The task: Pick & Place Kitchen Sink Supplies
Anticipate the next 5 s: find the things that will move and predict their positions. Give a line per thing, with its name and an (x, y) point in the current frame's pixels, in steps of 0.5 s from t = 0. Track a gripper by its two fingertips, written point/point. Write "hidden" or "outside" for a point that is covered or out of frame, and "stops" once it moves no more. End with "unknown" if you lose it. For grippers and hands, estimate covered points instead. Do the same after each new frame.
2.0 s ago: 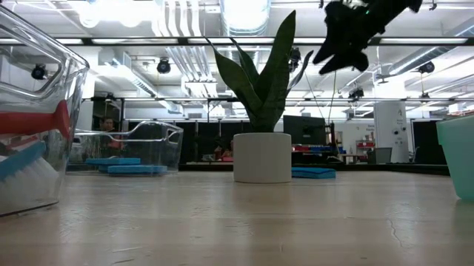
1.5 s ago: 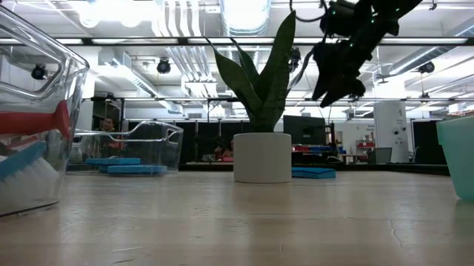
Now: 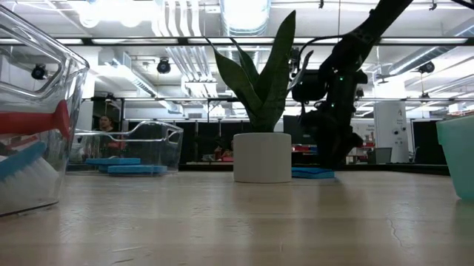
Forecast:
blue sponge: (310, 172) (310, 172) (310, 172) (311, 168) (309, 144) (305, 97) (280, 27) hidden hidden hidden hidden
robot's right gripper: (320, 170)/(328, 172) (312, 163)/(320, 166) (315, 175)/(322, 176) (318, 174)/(318, 174) (320, 145)/(320, 145) (316, 98)/(317, 98) (292, 33)/(292, 33) outside outside outside outside

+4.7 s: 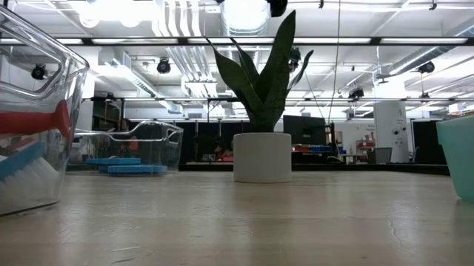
blue sponge: hidden hidden (193, 1) (157, 40) (137, 92) (134, 131) (139, 151) stops
robot's left gripper: outside outside outside (153, 16)/(154, 16) (136, 89)/(136, 89) (132, 123)/(132, 123) (131, 120)/(134, 123) (182, 40)/(182, 39) (167, 5)/(167, 5) (138, 36)/(138, 35) (117, 39)/(117, 39)
robot's right gripper: outside outside outside outside/(239, 6) outside/(242, 11) (245, 7)/(245, 17) (249, 17)/(249, 24) outside outside (356, 3)/(356, 3) (388, 19)/(388, 19)

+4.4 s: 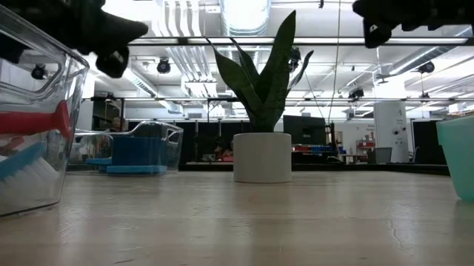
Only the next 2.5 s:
robot's left gripper: (142, 23)/(142, 23) (120, 39)/(120, 39) (115, 54)/(115, 54) (115, 58)/(115, 58) stops
robot's right gripper: (351, 7)/(350, 7) (381, 15)/(380, 15) (402, 32)/(401, 32) (400, 52)/(399, 52) stops

